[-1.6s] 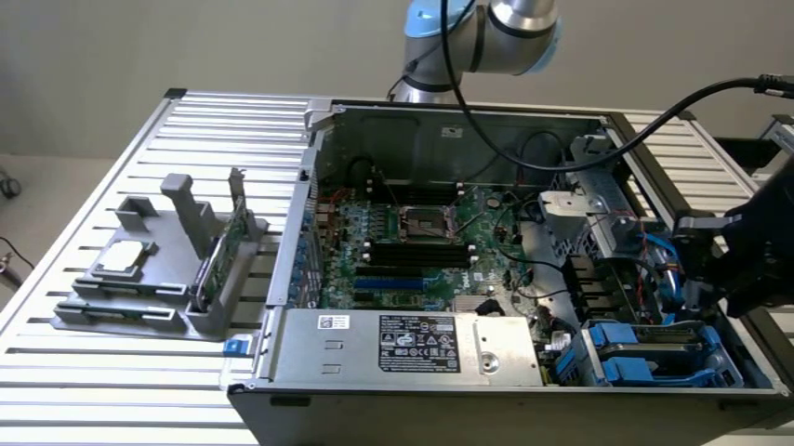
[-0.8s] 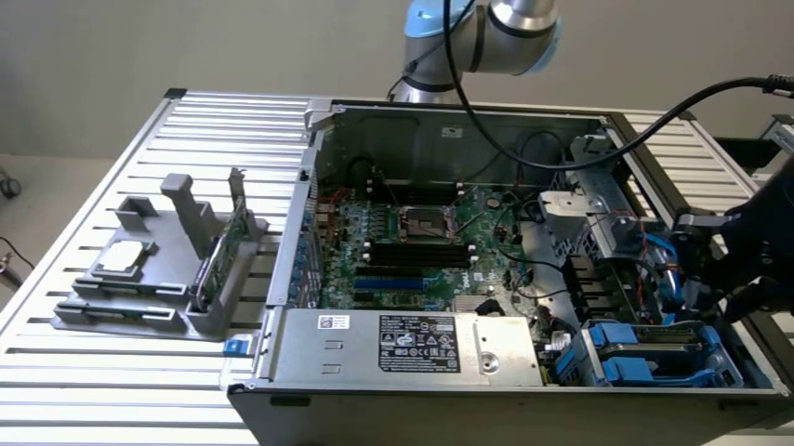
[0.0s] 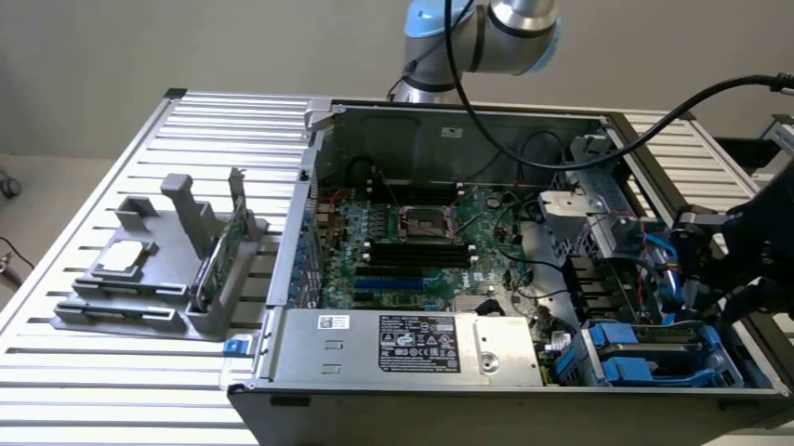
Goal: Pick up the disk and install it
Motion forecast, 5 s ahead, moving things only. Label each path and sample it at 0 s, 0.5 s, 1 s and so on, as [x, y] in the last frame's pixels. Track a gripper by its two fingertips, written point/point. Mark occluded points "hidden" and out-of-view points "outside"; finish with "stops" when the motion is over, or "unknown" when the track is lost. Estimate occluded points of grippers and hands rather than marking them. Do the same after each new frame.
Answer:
gripper: [726, 317]/[702, 307] [728, 317]/[704, 307] [728, 318]/[704, 307] [724, 320]/[700, 309] [724, 324]/[701, 311] [725, 329]/[702, 315] [725, 334]/[703, 319] stops

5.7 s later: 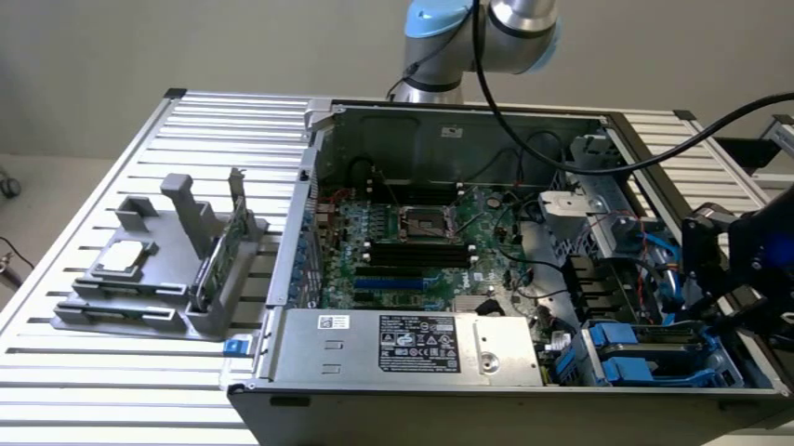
gripper: [715, 332]/[696, 315] [713, 332]/[694, 315] [711, 332]/[693, 315] [711, 332]/[693, 315] [710, 331]/[693, 314] [710, 330]/[693, 313] [709, 328]/[693, 310] [707, 326]/[691, 308] [704, 323]/[688, 306] [701, 321]/[686, 304] [698, 317]/[686, 304]

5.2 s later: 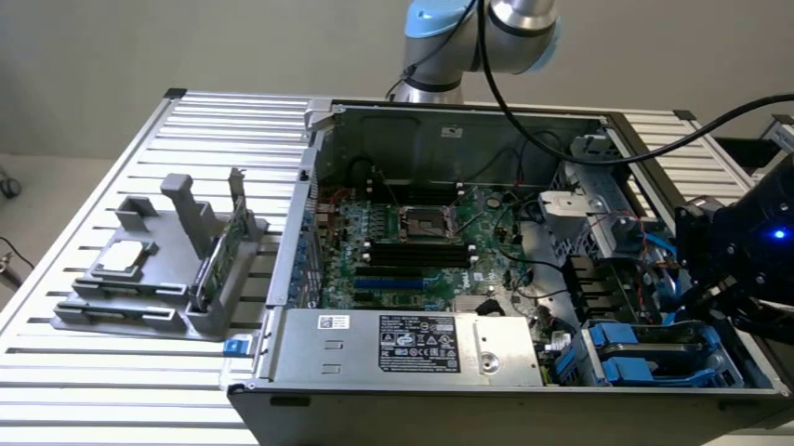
gripper: [695, 315]/[688, 306] [694, 314]/[688, 307] [691, 312]/[686, 305] [684, 307]/[678, 300] [676, 305]/[671, 298] [670, 306]/[665, 298] [669, 306]/[664, 299] [670, 306]/[665, 299] stops

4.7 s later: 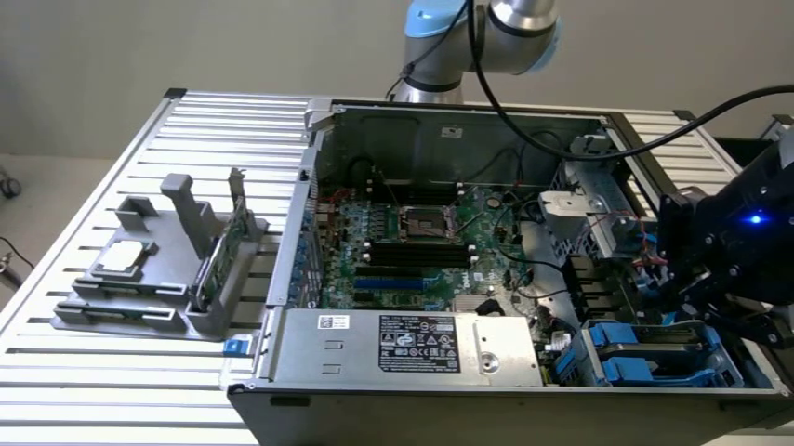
gripper: [668, 309]/[663, 302] [669, 315]/[664, 307] [671, 321]/[666, 314] [672, 325]/[667, 317] [674, 326]/[669, 319] [676, 328]/[671, 320] stops

